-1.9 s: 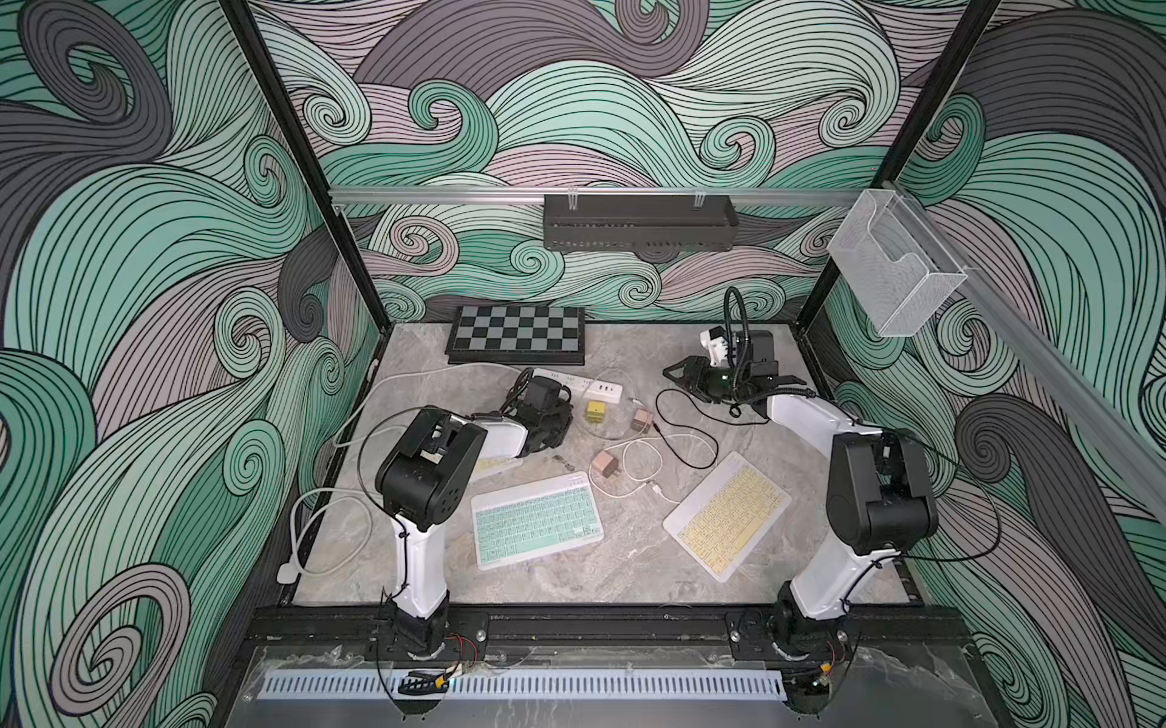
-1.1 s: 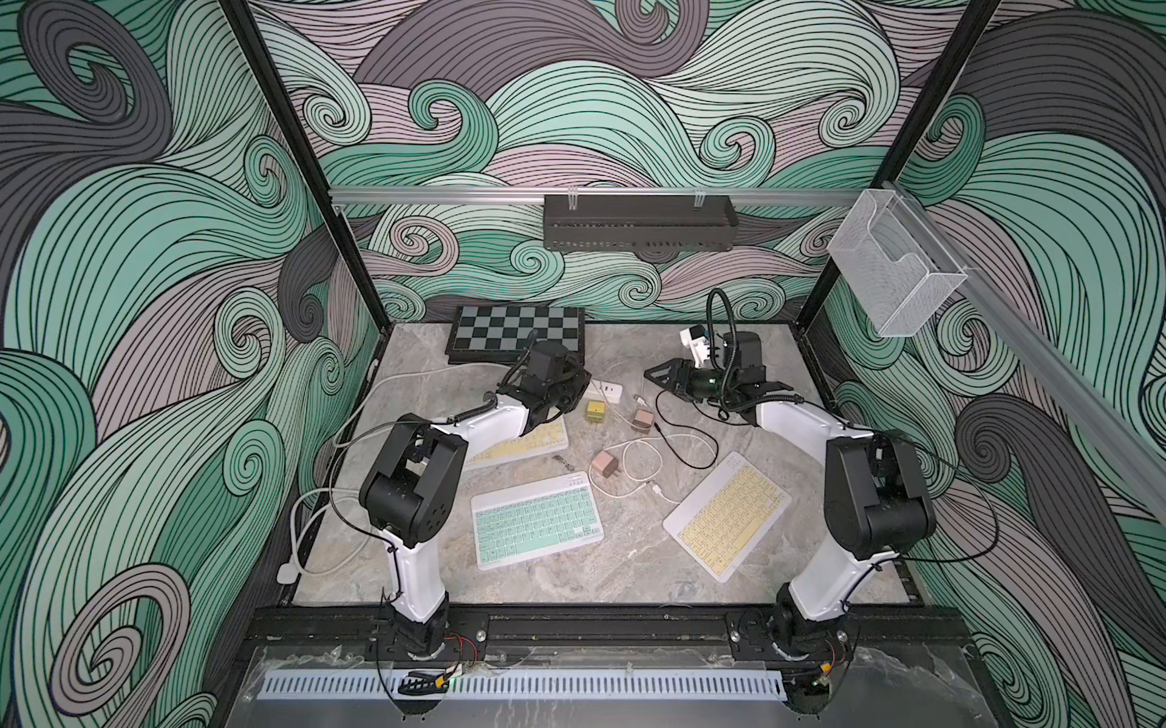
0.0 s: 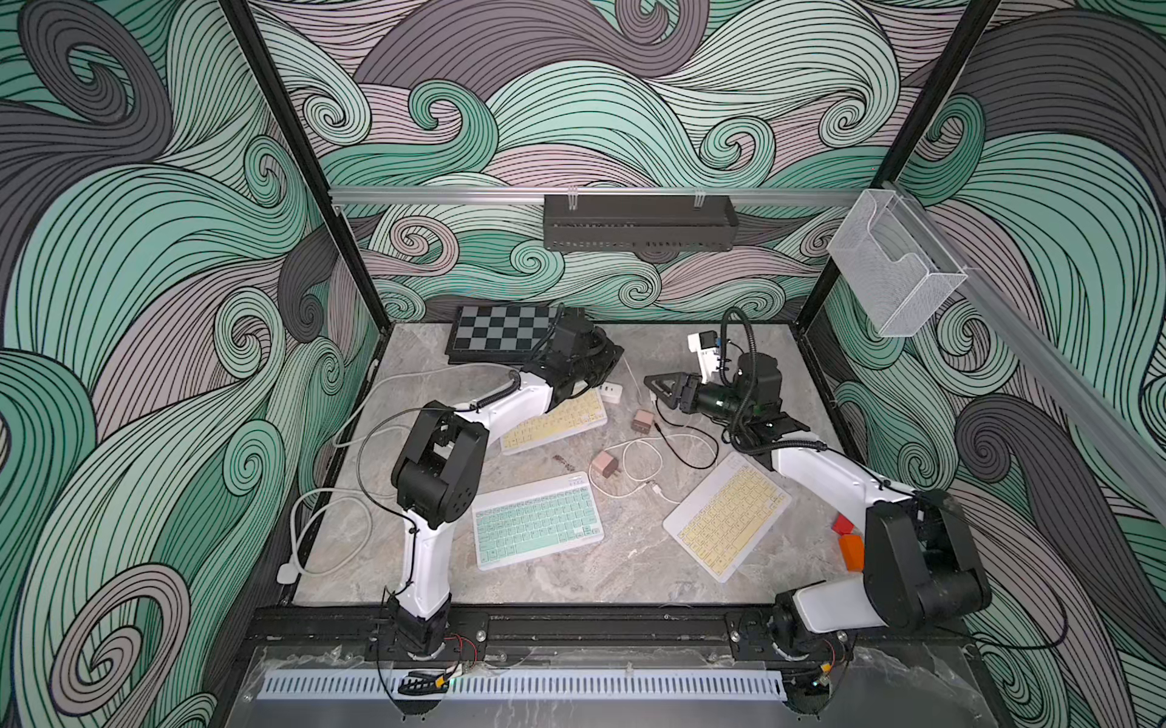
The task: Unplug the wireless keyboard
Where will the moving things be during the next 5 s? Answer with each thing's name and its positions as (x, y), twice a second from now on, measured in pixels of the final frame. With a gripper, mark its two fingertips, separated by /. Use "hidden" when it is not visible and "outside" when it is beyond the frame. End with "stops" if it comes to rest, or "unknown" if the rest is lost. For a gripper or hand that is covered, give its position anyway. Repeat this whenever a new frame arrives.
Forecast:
white keyboard with yellow keys: (550, 420) (548, 420) (556, 415) (556, 414) (557, 413) (555, 418) (556, 434) (564, 443) (566, 441) (570, 440) (579, 444)
robot's left gripper: (622, 351)/(623, 350) (626, 346)/(626, 346) (639, 345)/(639, 344) (642, 345)/(642, 344) (623, 372)/(637, 351) (554, 349)/(573, 344) (541, 387)/(556, 387) (542, 400)/(555, 399) (555, 412)/(559, 410) (558, 398)/(558, 398) (572, 405)/(573, 405)
robot's right gripper: (644, 380)/(655, 380) (613, 412)/(625, 413) (605, 412)/(617, 414) (602, 413)/(607, 415) (603, 413)/(605, 414) (604, 407)/(605, 407) (602, 405)/(603, 405) (605, 398)/(606, 398) (607, 394)/(608, 394) (613, 388)/(617, 389) (616, 369)/(619, 363)

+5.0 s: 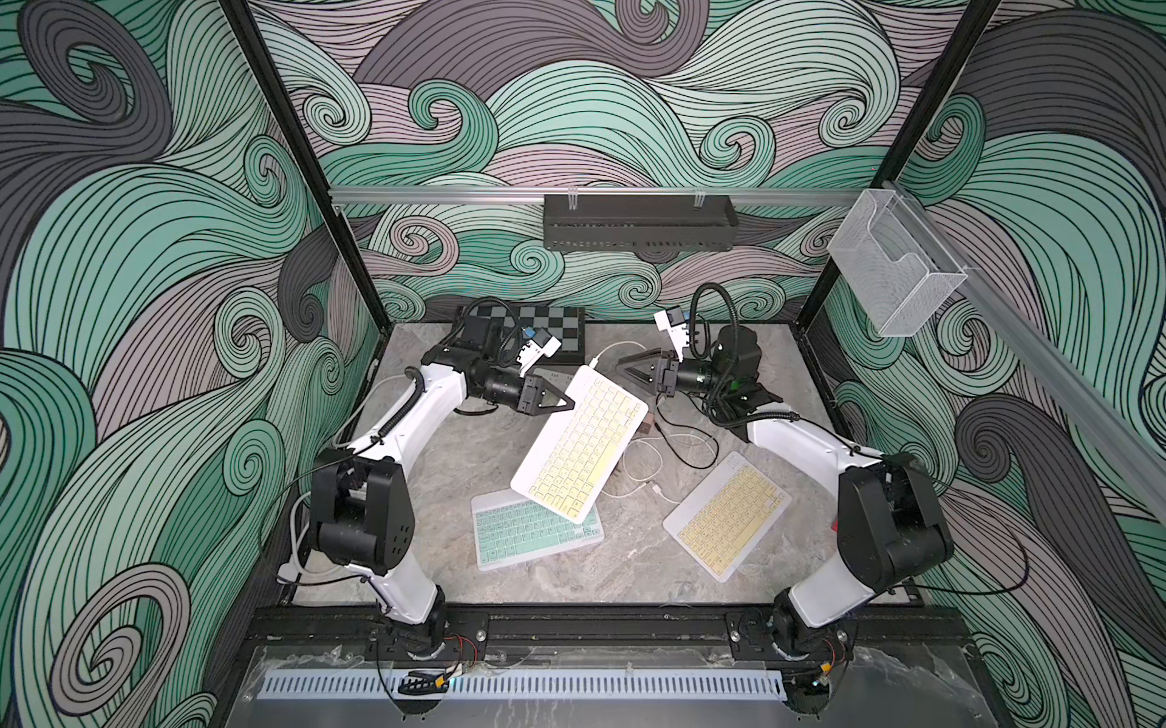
white keyboard with yellow keys: (579, 444) (583, 448) (586, 450) (586, 450) (588, 449) (591, 450) (593, 453) (593, 455) (588, 464) (579, 471) (556, 448)
white charging cable: (623, 364) (627, 368) (628, 367) (630, 366) (632, 365) (635, 368) stops
robot's left gripper: (572, 405)/(573, 405) (577, 408)/(578, 409) (579, 412)/(580, 413) (580, 411)/(581, 412) (581, 411)/(582, 411) (583, 413)/(583, 414) (584, 416)/(585, 416) (586, 417)/(586, 418) (586, 416)/(587, 417) (579, 433)/(580, 433) (545, 403)/(546, 403)
robot's right gripper: (616, 369)/(619, 363) (594, 369)/(595, 366) (596, 370)/(596, 368) (601, 366)/(602, 364) (602, 363)/(602, 363) (608, 365)/(608, 365) (614, 367)/(614, 367) (615, 369)/(615, 369) (618, 368)/(618, 368) (668, 330)/(669, 330) (648, 330)/(649, 330)

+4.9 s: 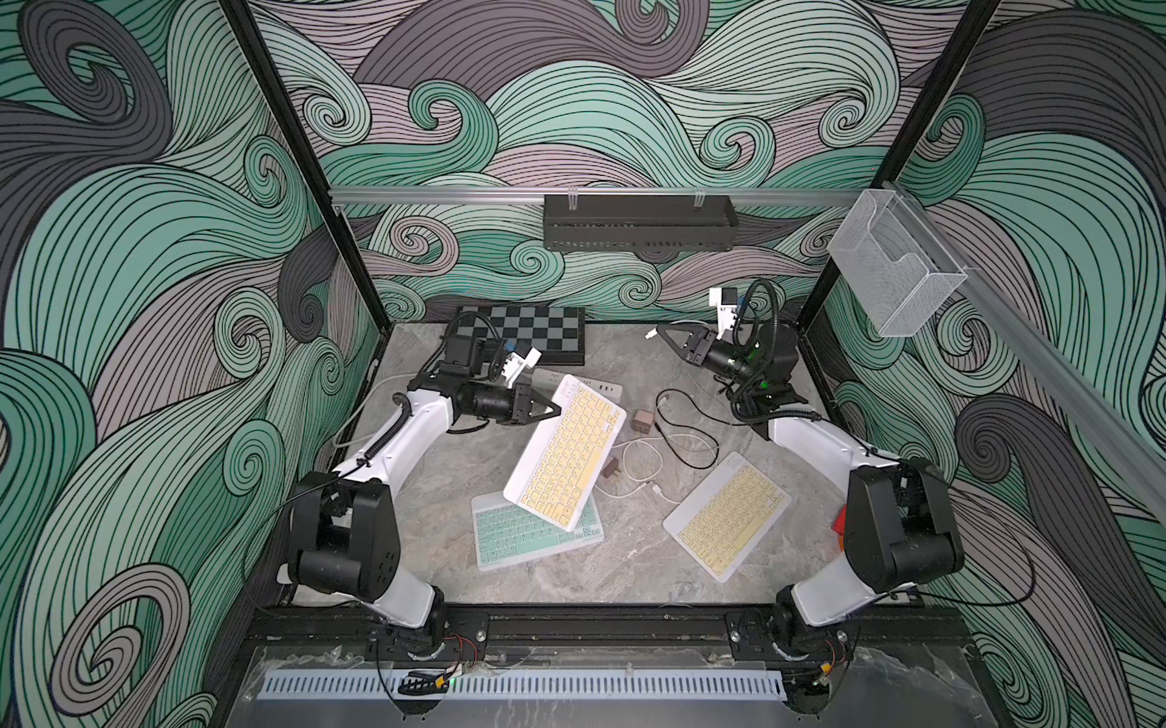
white keyboard with yellow keys: (565, 453) (519, 426) (516, 430) (514, 425) (513, 421) (506, 422) (491, 429) (475, 437) (483, 442) stops
white charging cable: (647, 369) (623, 379) (610, 409) (600, 417) (589, 425) (582, 431) stops
robot's left gripper: (558, 412)/(559, 412) (506, 393)/(507, 392) (499, 397)/(500, 396) (499, 399)/(501, 398) (497, 384)/(498, 384) (493, 373)/(495, 372) (494, 388)/(495, 388) (490, 401)/(491, 401) (486, 406)/(490, 408) (474, 401)/(484, 405) (474, 385)/(485, 389)
robot's right gripper: (658, 327)/(658, 327) (613, 348)/(614, 348) (600, 393)/(601, 393) (588, 408)/(598, 408) (585, 419)/(600, 422) (579, 413)/(593, 418) (588, 414)/(602, 418) (594, 415)/(609, 418) (596, 416)/(611, 420) (597, 417)/(613, 420) (611, 408)/(628, 408)

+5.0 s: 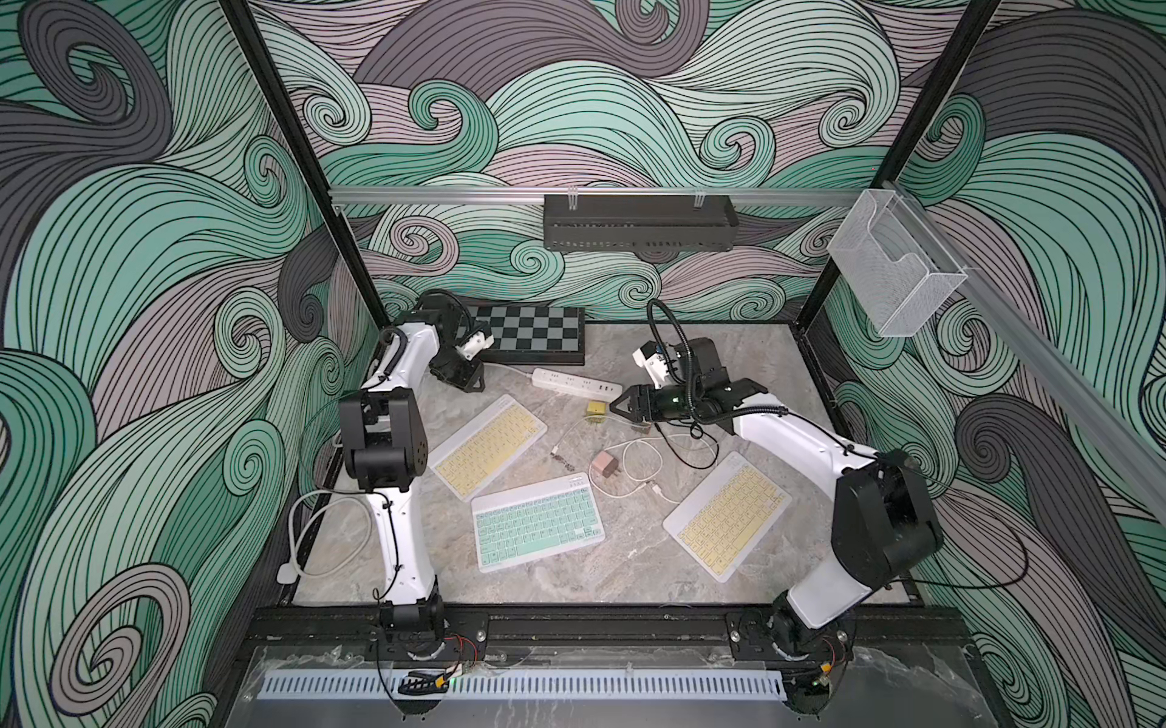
robot's left gripper: (474, 385)/(485, 389) (501, 369)/(514, 374) (500, 407)/(514, 408) (495, 405)/(510, 406) (494, 405)/(510, 405) (494, 407)/(510, 407) (489, 409)/(510, 409) (450, 414)/(495, 412) (422, 433)/(469, 427) (410, 437)/(456, 427) (423, 426)/(467, 420)
robot's right gripper: (611, 408)/(628, 408) (659, 391)/(683, 387) (706, 405)/(752, 401) (725, 405)/(773, 403) (727, 411)/(773, 409) (713, 414)/(756, 409) (703, 419)/(744, 412) (707, 415)/(748, 409) (701, 417)/(740, 408) stops

